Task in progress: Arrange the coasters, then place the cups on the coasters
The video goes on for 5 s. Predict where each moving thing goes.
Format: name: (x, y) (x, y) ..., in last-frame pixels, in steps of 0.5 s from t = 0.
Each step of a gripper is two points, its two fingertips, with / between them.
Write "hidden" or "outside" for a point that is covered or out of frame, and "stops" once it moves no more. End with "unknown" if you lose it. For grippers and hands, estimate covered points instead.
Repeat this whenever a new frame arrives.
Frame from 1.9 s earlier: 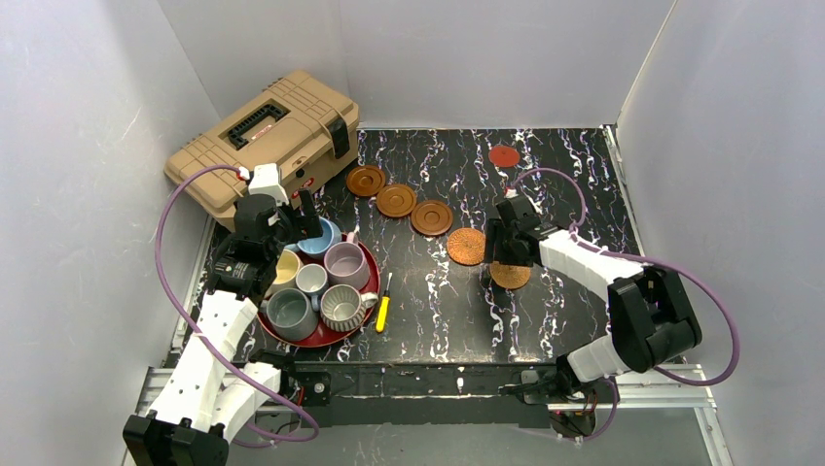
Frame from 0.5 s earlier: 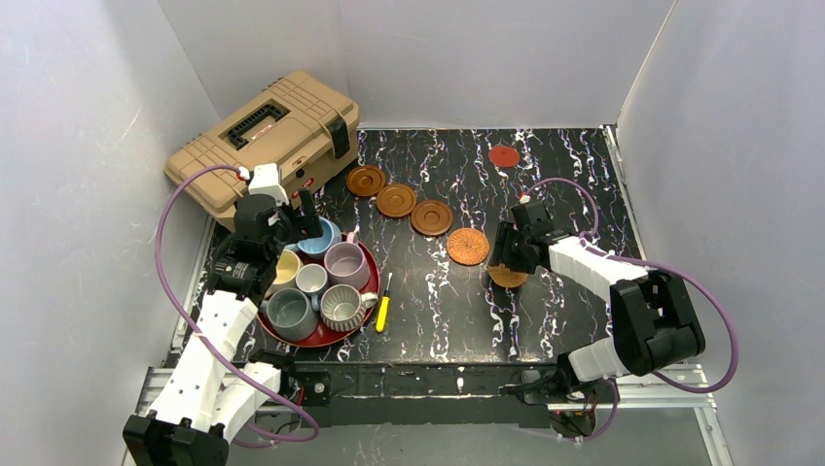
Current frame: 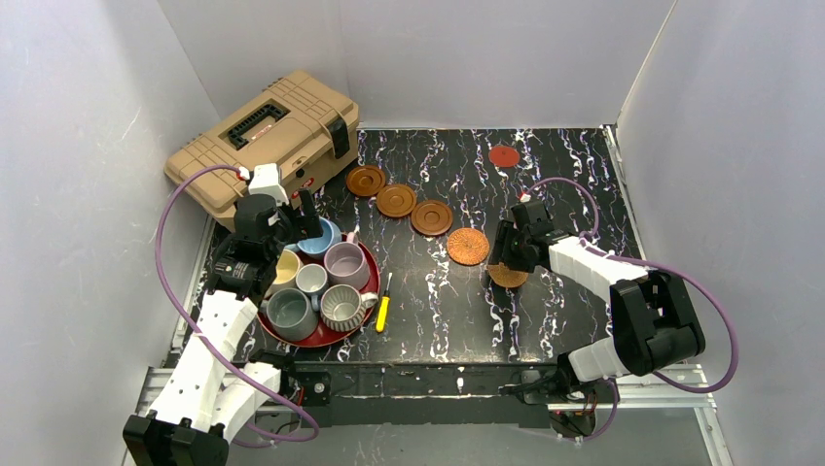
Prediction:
robot's right gripper: (490, 260)/(511, 265) (490, 259)/(510, 265) (489, 259)/(509, 264) (489, 258)/(508, 263) (488, 258)/(508, 263) (487, 252)/(508, 258) (487, 204)/(513, 207) (484, 182)/(516, 183) (490, 182)/(521, 184) (491, 168)/(520, 172) (490, 160)/(520, 164)

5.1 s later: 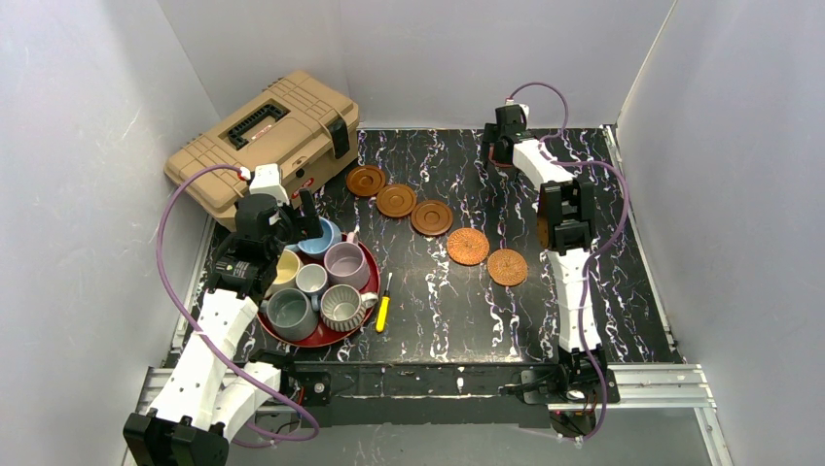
robot's left gripper: (272, 216)/(315, 215) (272, 216)/(315, 215) (272, 216)/(315, 215) (272, 216)/(315, 215) (272, 216)/(315, 215) (273, 216)/(315, 215) (273, 216)/(315, 215) (282, 214)/(324, 215) (344, 176)/(382, 185) (400, 183)/(430, 187) (410, 185)/(437, 187)
robot's right gripper: (490, 160)/(519, 164) (491, 157)/(519, 161) (496, 162)/(521, 165) (498, 172)/(525, 174) (491, 161)/(514, 166) (481, 148)/(505, 155) (489, 157)/(513, 165) (497, 167)/(526, 173) (518, 167)/(546, 175) (513, 140)/(532, 153) (502, 133)/(518, 145)

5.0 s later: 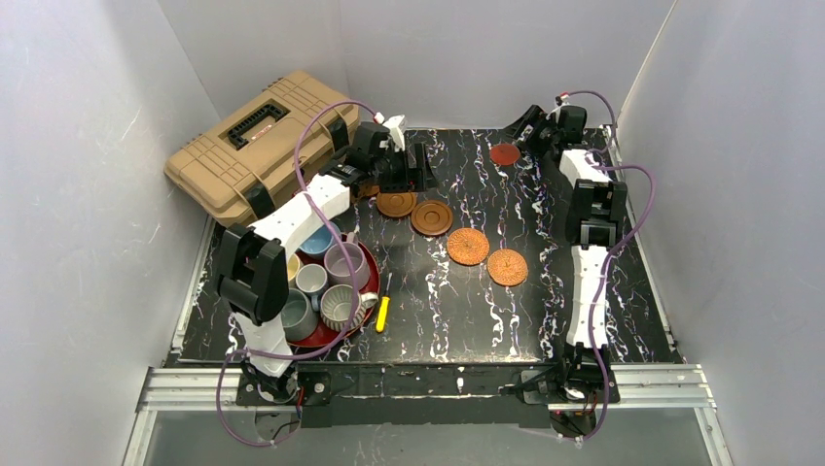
flat red coaster: (504, 154) (496, 159) (481, 171) (473, 175) (471, 176) (469, 176) (470, 176) (474, 177) (485, 179) (497, 181) (520, 217)
robot's left gripper: (410, 184)/(437, 187) (411, 186)/(437, 188) (399, 192)/(426, 196) (373, 198)/(402, 203) (338, 213)/(374, 222) stops
robot's right gripper: (502, 133)/(518, 145) (492, 143)/(509, 150) (470, 163)/(491, 163) (464, 183)/(491, 180) (460, 180)/(489, 175) (455, 168)/(484, 164) (451, 171)/(479, 165) (461, 180)/(489, 174) (472, 180)/(501, 174) (484, 183)/(513, 180) (507, 218)/(538, 219)

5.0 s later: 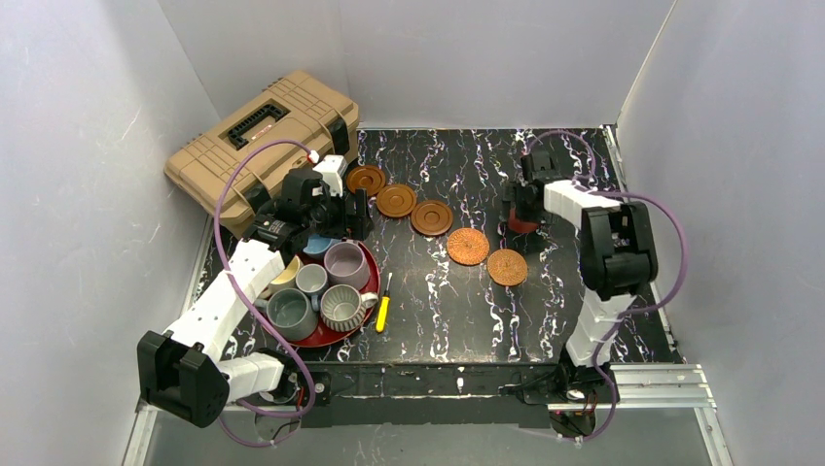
flat red coaster: (522, 220) (509, 225) (509, 225) (509, 225) (521, 228) (533, 230) (541, 232) (541, 232) (543, 233) (551, 245) (557, 251)
robot's right gripper: (509, 222)/(541, 224) (517, 226)/(551, 229) (494, 204)/(526, 203) (493, 213)/(525, 210) (509, 226)/(542, 224) (533, 244)/(568, 247) (521, 206)/(554, 210) (525, 209)/(551, 212) (530, 220)/(555, 223) (538, 236)/(564, 240) (543, 250)/(569, 255)

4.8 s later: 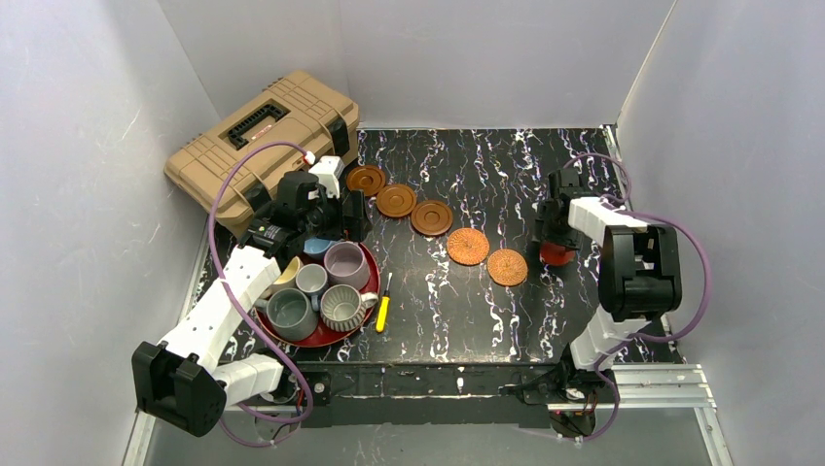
flat red coaster: (557, 251) (558, 251) (558, 251) (559, 255) (560, 267) (557, 281) (554, 287) (554, 287) stops
robot's right gripper: (542, 245)/(567, 249) (552, 238)/(582, 245) (554, 229)/(581, 237) (559, 233)/(582, 240) (556, 249)/(580, 256) (551, 261)/(575, 269) (556, 263)/(586, 274) (552, 276)/(578, 290) (547, 278)/(569, 291) (543, 279)/(564, 292) (542, 283)/(562, 295)

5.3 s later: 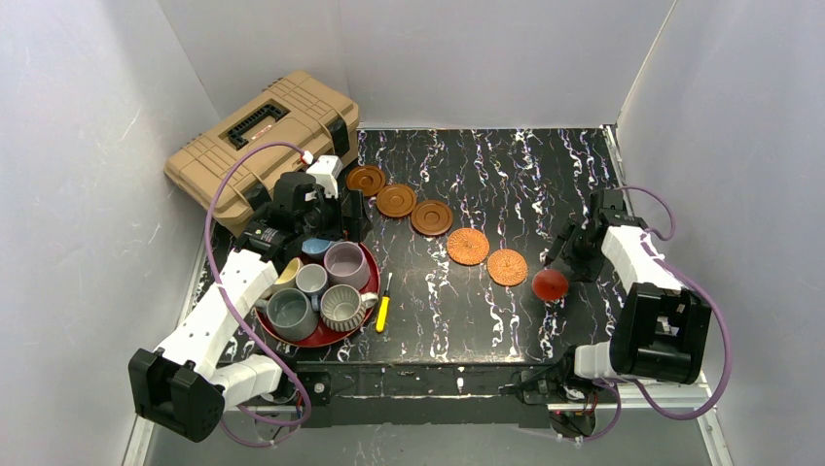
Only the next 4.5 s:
robot's left gripper: (334, 217)/(370, 226) (334, 217)/(370, 226) (334, 217)/(370, 226) (335, 217)/(370, 227) (335, 217)/(370, 227) (331, 220)/(367, 229) (315, 230)/(352, 231) (297, 244)/(317, 241) (299, 244)/(313, 239) (289, 229)/(304, 227)
robot's right gripper: (547, 264)/(572, 278) (550, 270)/(578, 288) (547, 272)/(571, 288) (545, 273)/(568, 287) (543, 273)/(565, 287) (545, 261)/(572, 277) (530, 232)/(558, 243) (477, 243)/(504, 244) (468, 249)/(495, 249) (470, 254)/(497, 255)

